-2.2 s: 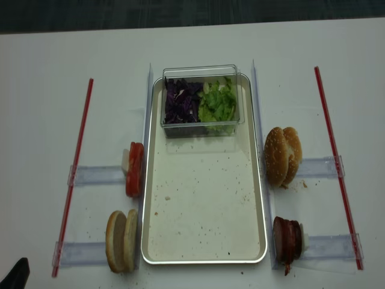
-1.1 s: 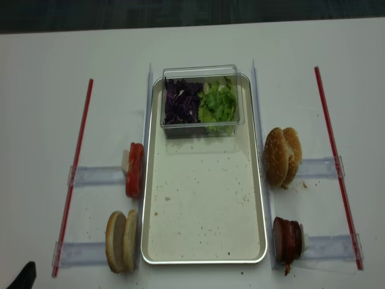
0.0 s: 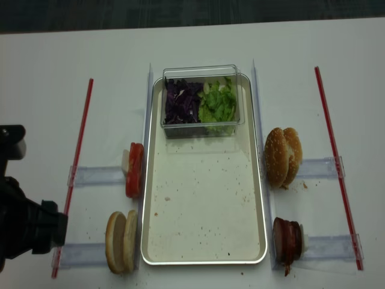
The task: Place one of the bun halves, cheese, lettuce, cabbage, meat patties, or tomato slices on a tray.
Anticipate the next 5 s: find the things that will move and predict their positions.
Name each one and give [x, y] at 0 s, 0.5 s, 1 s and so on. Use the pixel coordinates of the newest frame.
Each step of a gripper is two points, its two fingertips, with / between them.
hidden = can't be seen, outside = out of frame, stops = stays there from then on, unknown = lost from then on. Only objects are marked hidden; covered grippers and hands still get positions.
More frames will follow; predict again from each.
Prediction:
black robot gripper: [59, 244]/[10, 248] [67, 247]/[22, 247] [72, 245]/[30, 246] [81, 241]/[39, 242] [91, 235]/[49, 236] [106, 250]/[72, 248] [120, 251]/[87, 248] [133, 251]/[103, 248] [143, 251]/[115, 246] [143, 245]/[117, 242] [148, 239]/[126, 237]

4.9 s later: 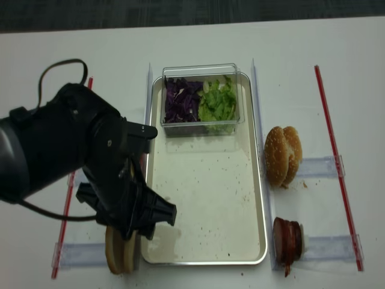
pale flat bun half: [130, 240] [130, 240] [130, 240] [131, 240] [130, 240] [128, 240] [128, 240] [129, 237] [132, 229] [134, 222] [147, 215]
black robot gripper: [148, 238]/[126, 237] [146, 240]/[126, 238] [144, 240]/[127, 238] [143, 240]/[128, 238] [137, 238]/[127, 237] [132, 236]/[126, 237] [132, 236]/[126, 236] [133, 231]/[126, 232] [135, 221]/[127, 222] [137, 212]/[129, 212] [147, 204]/[140, 204]

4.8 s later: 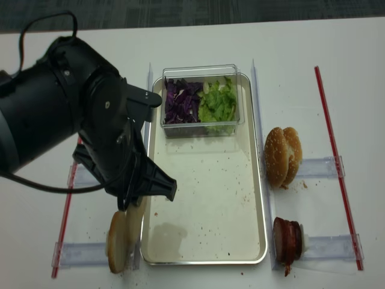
pale flat bun half: [136, 218] [164, 210] [185, 205] [194, 194] [195, 194] [198, 196] [199, 196] [199, 195] [198, 191] stops
black robot gripper: [138, 206]/[129, 207] [162, 200]/[156, 199] [182, 192]/[177, 193] [190, 180]/[186, 183] [192, 180]/[188, 182] [194, 182]/[191, 184] [195, 182]/[191, 185] [195, 181]/[191, 184] [194, 178]/[190, 181] [195, 177]/[189, 181] [197, 177]/[186, 182]

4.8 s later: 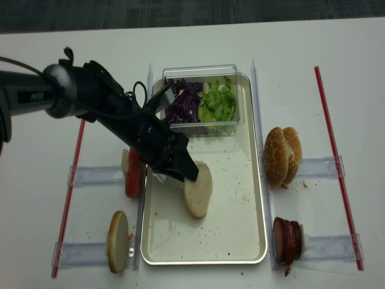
pale flat bun half: [198, 189] [197, 192] [198, 192] [196, 195] stops
black robot gripper: [197, 176]/[189, 182] [198, 179]/[180, 183] [199, 179]/[178, 182] [200, 179]/[177, 182] [201, 180]/[176, 182] [204, 178]/[179, 182] [209, 138]/[183, 143] [204, 128]/[178, 128] [180, 124]/[151, 123] [135, 132]/[101, 128] [103, 140]/[64, 131]

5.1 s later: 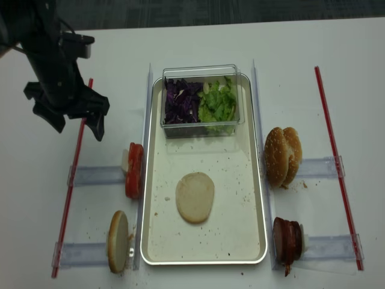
black robot gripper: [100, 140]/[61, 131] [82, 134]/[42, 136] [91, 125]/[51, 126] [81, 136]/[37, 136] [68, 155]/[18, 152] [60, 208]/[5, 210] [59, 251]/[5, 248] [54, 256]/[2, 256] [50, 261]/[0, 264] [46, 261]/[0, 264] [43, 261]/[0, 263]

